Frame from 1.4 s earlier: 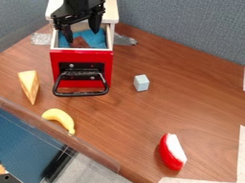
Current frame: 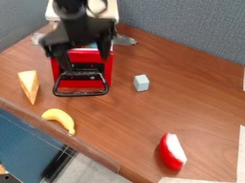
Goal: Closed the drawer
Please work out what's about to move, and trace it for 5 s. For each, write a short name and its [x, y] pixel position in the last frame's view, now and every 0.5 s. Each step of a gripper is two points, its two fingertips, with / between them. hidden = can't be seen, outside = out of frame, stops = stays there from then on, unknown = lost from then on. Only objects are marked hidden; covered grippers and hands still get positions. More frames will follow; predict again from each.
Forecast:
red drawer with black handle: [82, 60] [82, 60] [82, 60] [82, 55] [82, 49] [83, 42] [83, 39] stops
black robot gripper: [68, 71]/[105, 59] [64, 104]/[99, 98] [56, 112]/[89, 109] [57, 108]/[89, 103] [60, 98]/[89, 93] [65, 82]/[92, 76] [65, 79]/[92, 74] [64, 77]/[94, 69] [61, 79]/[96, 74] [60, 81]/[98, 77] [61, 81]/[98, 78]

